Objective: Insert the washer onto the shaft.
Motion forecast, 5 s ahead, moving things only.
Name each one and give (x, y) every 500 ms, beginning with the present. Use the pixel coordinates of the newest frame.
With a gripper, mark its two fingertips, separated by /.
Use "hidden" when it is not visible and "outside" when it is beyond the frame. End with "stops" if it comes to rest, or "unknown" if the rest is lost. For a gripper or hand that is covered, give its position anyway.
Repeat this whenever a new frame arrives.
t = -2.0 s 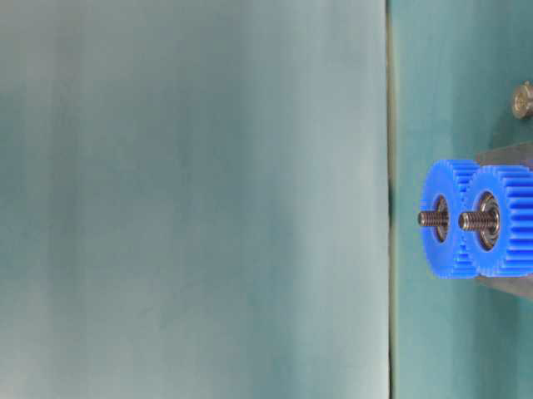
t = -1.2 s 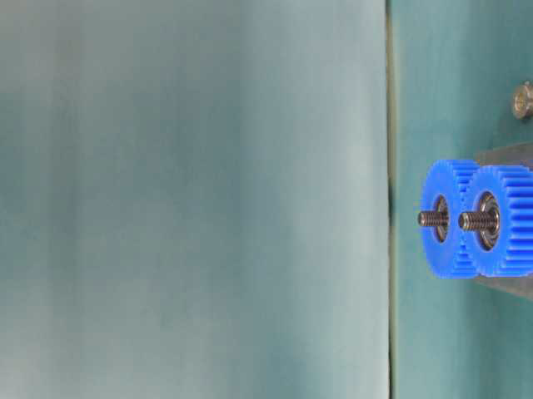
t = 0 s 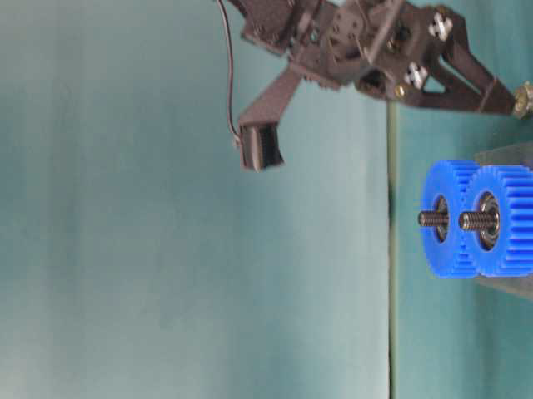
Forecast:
metal washer: (524, 101) (524, 101) (524, 100) (525, 98) (525, 87) (435, 166) (410, 209) (425, 218) (431, 216) (435, 217) (438, 218)
robot's right gripper: (508, 113)/(469, 106) outside/(491, 113) outside/(501, 111) outside/(520, 119) (531, 109)/(514, 109) (399, 193)/(390, 188) (418, 237)/(407, 232) (427, 243)/(415, 239) (432, 239)/(419, 235) (388, 247)/(363, 230) (429, 118)/(397, 120)

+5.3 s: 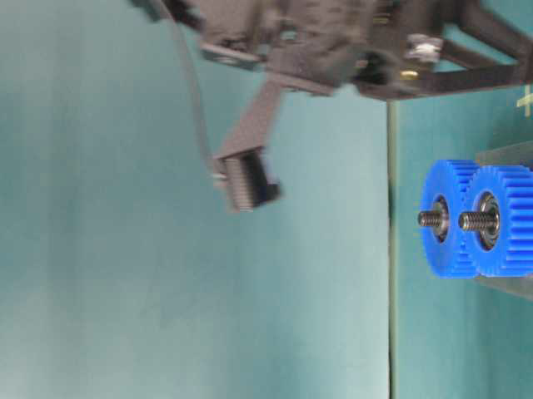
metal washer: hidden hidden hidden hidden (456, 105) (437, 203) (454, 213) (472, 218) (484, 221) (489, 221) (489, 221)
robot's right gripper: outside/(501, 87) outside outside outside (465, 106)/(450, 108) (435, 219)/(420, 216) (464, 237)/(446, 234) (482, 230)/(463, 227) (489, 231)/(448, 224) (387, 201)/(360, 199) (319, 136)/(312, 141)

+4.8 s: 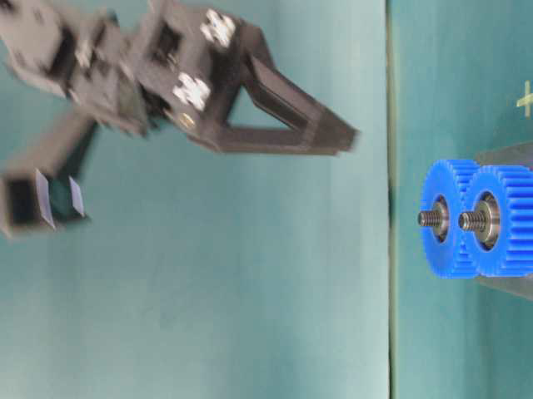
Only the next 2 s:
robot's right gripper: (346, 146)/(332, 152) (336, 112)/(335, 113) (340, 92)/(340, 92) (351, 64)/(351, 64) (375, 54)/(375, 54)

